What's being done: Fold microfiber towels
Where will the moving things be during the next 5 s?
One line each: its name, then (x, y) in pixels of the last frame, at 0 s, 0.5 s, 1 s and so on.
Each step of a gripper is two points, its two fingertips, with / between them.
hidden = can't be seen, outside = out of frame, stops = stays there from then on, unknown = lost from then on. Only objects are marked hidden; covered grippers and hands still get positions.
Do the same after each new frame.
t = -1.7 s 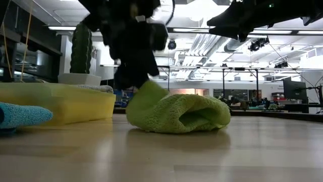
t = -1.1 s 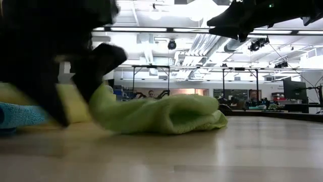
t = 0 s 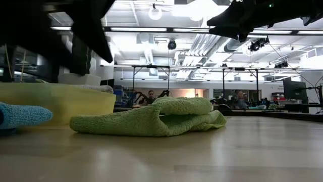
green microfiber towel: (154, 119) (154, 119) (154, 119) (154, 118) (157, 112) (161, 99) (157, 102) stops
robot's left gripper: (120, 71)/(100, 84) (120, 105)/(119, 98) (96, 127)/(91, 124) (96, 126)/(92, 126) (113, 94)/(112, 94) (159, 48)/(159, 48) (148, 58)/(148, 58) (142, 61)/(142, 61) (139, 62)/(139, 62) stops
robot's right gripper: (208, 24)/(210, 31) (208, 23)/(209, 31) (208, 23)/(209, 31) (208, 23)/(209, 31) (208, 23)/(209, 31) (210, 20)/(211, 28) (213, 43)/(212, 50) (190, 90)/(187, 89) (196, 101)/(192, 100) (193, 109)/(191, 107) (193, 117)/(191, 114)

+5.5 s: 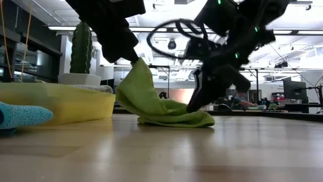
green microfiber towel: (155, 102) (172, 74) (185, 66) (199, 79) (205, 94) (207, 102) (210, 107) (212, 114) (215, 121) (215, 122) (213, 123)
robot's left gripper: (139, 62)/(139, 62) (139, 26)/(139, 26) (147, 21)/(147, 21) (163, 44)/(163, 44) (167, 70)/(167, 70) (157, 90)/(157, 90) (146, 99)/(146, 99) (143, 107)/(144, 108) (151, 113)/(154, 114) (160, 123)/(162, 120) (162, 118)/(163, 113)
robot's right gripper: (191, 111)/(190, 110) (214, 45)/(214, 45) (232, 32)/(232, 32) (238, 37)/(238, 37) (250, 66)/(250, 66) (264, 76)/(264, 76) (279, 91)/(279, 91) (290, 107)/(290, 107) (287, 105)/(287, 105) stops

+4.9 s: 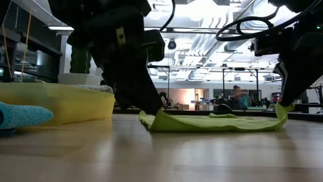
green microfiber towel: (213, 123) (213, 123) (213, 123) (213, 123) (219, 119) (225, 118) (227, 124) (222, 125) stops
robot's left gripper: (163, 118)/(163, 113) (163, 119)/(162, 118) (164, 119)/(163, 121) (165, 128)/(163, 132) (154, 135)/(154, 136) (140, 112)/(140, 112) (135, 126)/(135, 126) (131, 129)/(131, 129) (132, 128)/(132, 128) (134, 126)/(134, 126) (134, 126)/(134, 126)
robot's right gripper: (285, 105)/(285, 105) (285, 105)/(285, 105) (285, 105)/(285, 105) (284, 104)/(284, 104) (288, 104)/(288, 104) outside outside outside (300, 89)/(291, 87) (235, 105)/(235, 102) (218, 109)/(218, 109)

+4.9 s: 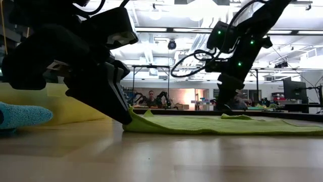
robot's left gripper: (134, 126)/(134, 126) (136, 125)/(136, 125) (137, 124)/(137, 124) (137, 124)/(137, 124) (137, 124)/(137, 124) (139, 122)/(139, 122) stops
robot's right gripper: (217, 109)/(217, 109) (222, 118)/(222, 118) (236, 110)/(236, 110) (230, 97)/(230, 97) (231, 116)/(231, 116) (248, 103)/(248, 103) (259, 83)/(259, 83) (301, 84)/(301, 84) outside outside outside

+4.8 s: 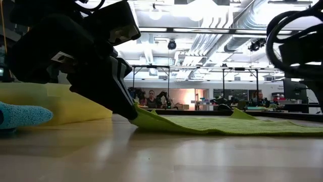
green microfiber towel: (226, 124) (229, 125) (226, 119) (220, 108) (214, 111) (211, 115) (211, 116) (211, 117) stops
robot's left gripper: (140, 122)/(140, 122) (139, 122)/(139, 122) (136, 110)/(136, 110) (143, 80)/(143, 80) (147, 100)/(147, 100) (149, 101)/(149, 101) (149, 100)/(150, 101) (152, 95)/(153, 97) (150, 104)/(148, 106) (146, 120)/(144, 124) (143, 122)/(140, 126)
robot's right gripper: outside outside outside (288, 76)/(288, 76) (260, 95)/(260, 95) (252, 104)/(252, 104) (249, 105)/(249, 105) (248, 88)/(247, 84) (253, 66)/(250, 66) (255, 98)/(250, 96) (273, 125)/(268, 122)

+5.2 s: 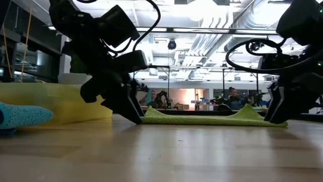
green microfiber towel: (212, 119) (214, 120) (214, 120) (213, 119) (208, 115) (201, 110) (204, 110) (232, 103) (222, 111) (222, 115) (222, 118)
robot's left gripper: (143, 123)/(140, 126) (143, 122)/(140, 126) (143, 122)/(140, 126) (142, 124)/(140, 126) (129, 118)/(129, 118) (134, 104)/(134, 104) (132, 106)/(132, 106) (123, 93)/(123, 93) (135, 100)/(135, 100) (136, 99)/(137, 99) (127, 87)/(128, 88)
robot's right gripper: (278, 131)/(273, 127) (261, 99)/(254, 99) (287, 128)/(279, 125) (284, 129)/(281, 128) (286, 120)/(286, 120) (267, 97)/(267, 97) (279, 102)/(279, 102) outside (305, 98)/(305, 98) (297, 96)/(296, 97) (294, 93)/(292, 96)

